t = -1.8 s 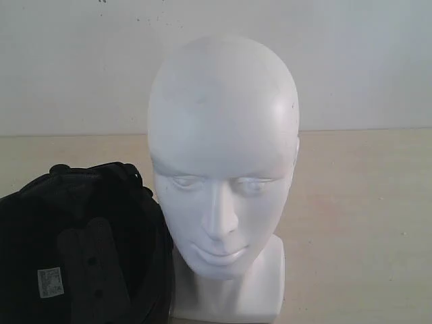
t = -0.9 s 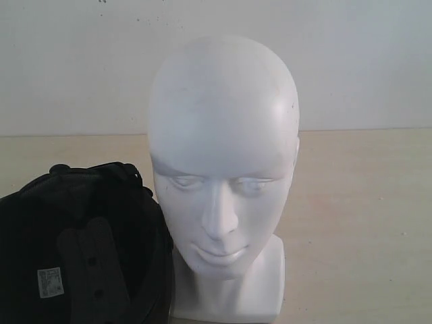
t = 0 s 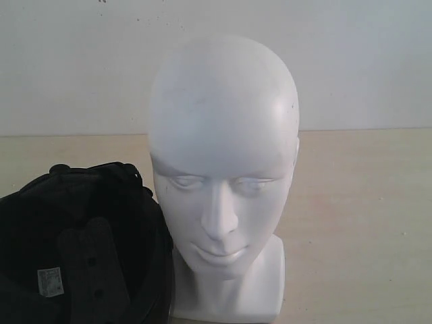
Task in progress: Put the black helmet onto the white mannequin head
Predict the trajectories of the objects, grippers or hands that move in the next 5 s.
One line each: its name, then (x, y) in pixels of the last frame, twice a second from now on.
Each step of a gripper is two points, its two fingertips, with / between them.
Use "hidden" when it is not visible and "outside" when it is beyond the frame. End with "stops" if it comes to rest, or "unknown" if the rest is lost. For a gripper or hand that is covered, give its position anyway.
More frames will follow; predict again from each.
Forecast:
black helmet with tinted visor: (77, 255) (77, 255) (76, 252) (72, 237) (66, 228) (64, 231) (62, 234) (64, 231) (67, 230) (67, 234) (66, 236)
left gripper: (57, 310)/(41, 323) (65, 305)/(61, 323) (68, 298)/(75, 323) (50, 287)/(56, 323) (13, 287)/(17, 323) (8, 287)/(13, 323) (3, 287)/(10, 323) (7, 270)/(13, 314) (2, 254)/(9, 295) (26, 198)/(47, 267) (78, 202)/(123, 273)

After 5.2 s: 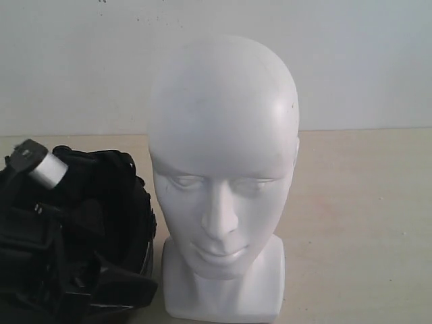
black helmet with tinted visor: (66, 236) (67, 237) (63, 233) (64, 234) (55, 224) (57, 223) (61, 222) (65, 222) (67, 217) (69, 214) (58, 192)
left gripper: (101, 226)/(155, 287) (104, 266)/(143, 311) (72, 271)/(96, 306) (59, 275)/(74, 312) (18, 256)/(24, 294) (5, 249)/(7, 289) (17, 248)/(24, 285) (30, 247)/(41, 281) (47, 246)/(62, 288) (53, 238)/(73, 279) (43, 217)/(69, 252)

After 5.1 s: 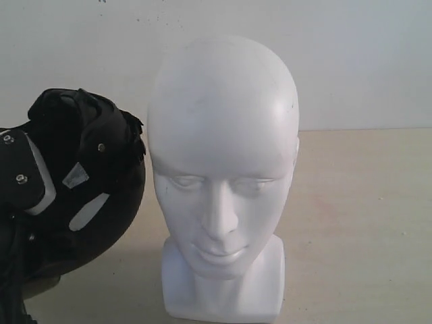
black helmet with tinted visor: (55, 186) (0, 147) (7, 172) (1, 144) (0, 136) (0, 90) (0, 24) hidden hidden hidden hidden
left gripper: (41, 213)/(67, 246) (0, 186)/(20, 209) (0, 182)/(24, 186) outside outside outside outside outside outside outside outside

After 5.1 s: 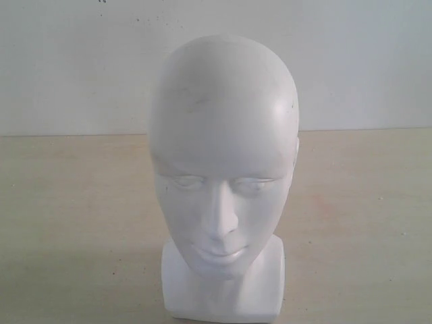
black helmet with tinted visor: hidden hidden (405, 0) (365, 0) (339, 3) (313, 5) (296, 7) (286, 8) (267, 12) (262, 24) (256, 28)
left gripper: outside outside outside outside outside outside (202, 0)/(212, 0) (188, 0)/(197, 0) (169, 0)/(175, 0) (171, 0)/(177, 0) (169, 0)/(173, 3)

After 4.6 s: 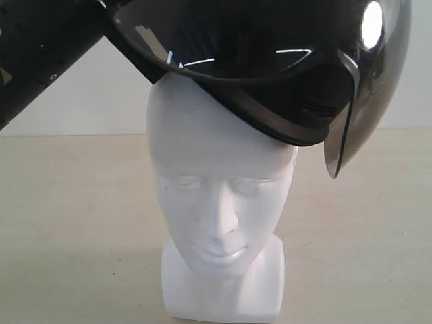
black helmet with tinted visor: (261, 27) (255, 28) (246, 39) (244, 49) (240, 53) (238, 59) (240, 96) (224, 103) (224, 113) (226, 111) (225, 107)
left gripper: (172, 0)/(177, 0) (169, 0)/(172, 3) (159, 0)/(162, 17) (154, 0)/(157, 28) (152, 0)/(154, 35) (152, 0)/(152, 44) (157, 8)/(152, 74) (136, 23)/(136, 88) (116, 66)/(118, 128) (115, 90)/(115, 144) (110, 115)/(111, 159)

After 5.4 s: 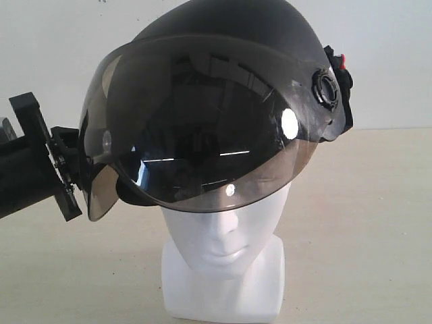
left gripper: (101, 135)/(105, 169) (103, 121)/(106, 163) (105, 105)/(107, 157) (105, 103)/(107, 151) (103, 103)/(101, 150) (68, 85)/(74, 136) (33, 67)/(47, 122) (22, 71)/(34, 110) (29, 85)/(33, 100) (39, 78)/(41, 92) (45, 74)/(47, 88)

